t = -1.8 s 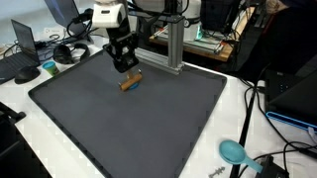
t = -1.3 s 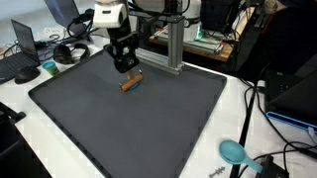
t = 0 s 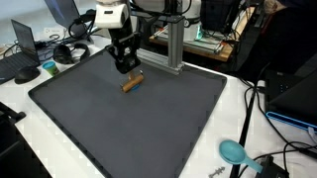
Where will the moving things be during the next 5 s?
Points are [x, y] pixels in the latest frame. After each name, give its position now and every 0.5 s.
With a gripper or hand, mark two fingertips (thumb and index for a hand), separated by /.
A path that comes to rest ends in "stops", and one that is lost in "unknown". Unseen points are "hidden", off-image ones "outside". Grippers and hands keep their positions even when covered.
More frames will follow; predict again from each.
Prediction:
wooden roller: [132, 82] [132, 82] [133, 82] [136, 84] [143, 89] [142, 82] [140, 72] [139, 59] [137, 62] [124, 73] [121, 76]
human hand: [265, 6]/[267, 13] [265, 6]/[266, 13] [264, 6]/[266, 13] [264, 6]/[265, 13] [263, 6]/[265, 13] [265, 5]/[266, 12] [267, 5]/[269, 12] [272, 6]/[274, 14] [272, 8]/[274, 16] [268, 6]/[270, 14] [267, 6]/[269, 14]
gripper: [125, 65]/[133, 60] [126, 66]/[134, 61] [126, 66]/[134, 61] [127, 66]/[136, 61] [136, 72]/[145, 66] [138, 69]/[148, 64] [126, 44]/[138, 41] [123, 31]/[135, 28] [121, 34]/[133, 31] [107, 39]/[118, 40] [108, 43]/[117, 46]

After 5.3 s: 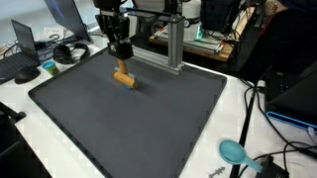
wooden roller: [125, 77] [126, 76] [128, 75] [129, 76] [129, 79] stops
gripper: [114, 47]/[122, 50] [120, 49]/[126, 52] [119, 48]/[124, 52] [121, 53]/[126, 57] [120, 55]/[124, 60] [119, 57]/[124, 61] stops

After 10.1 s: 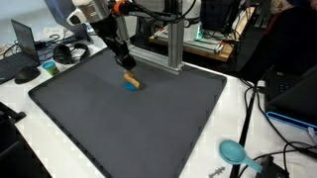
wooden roller: [132, 80] [139, 76] [147, 73] [150, 69] [140, 68] [129, 74] [130, 77] [130, 80] stops
gripper: [121, 58]/[127, 62] [122, 58]/[128, 61] [136, 55]/[142, 58] [139, 48]/[145, 51] [128, 41]/[134, 44] [120, 51]/[125, 55] [121, 56]/[125, 60] [120, 57]/[125, 61] [119, 58]/[124, 62] stops

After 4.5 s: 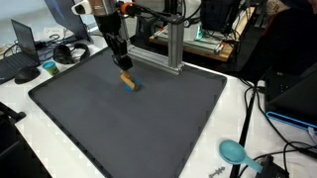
wooden roller: [129, 81] [128, 81] [127, 82] [125, 84] [122, 86] [124, 83] [126, 79] [125, 81] [125, 83] [127, 82] [130, 80]
gripper: [118, 58]/[123, 62] [118, 59]/[123, 62] [117, 59]/[122, 63] [115, 60]/[121, 64] [113, 62]/[119, 66] [116, 59]/[122, 63] [118, 52]/[125, 56] [117, 57]/[124, 60] [116, 60]/[122, 63] [119, 57]/[125, 61] [121, 57]/[127, 60]

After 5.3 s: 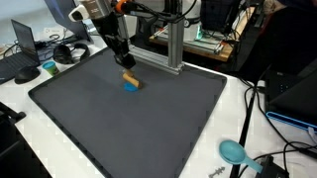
wooden roller: [132, 79] [132, 79] [132, 79] [132, 79] [133, 79] [133, 79] [137, 78] [143, 75] [154, 70] [154, 70] [151, 58]
gripper: [120, 58]/[126, 61] [120, 58]/[126, 61] [119, 59]/[126, 62] [120, 59]/[126, 62] [120, 59]/[126, 62] [120, 59]/[126, 62] [120, 59]/[126, 62] [121, 59]/[127, 62] [138, 58]/[144, 61] [141, 54]/[147, 57] [143, 36]/[151, 38]

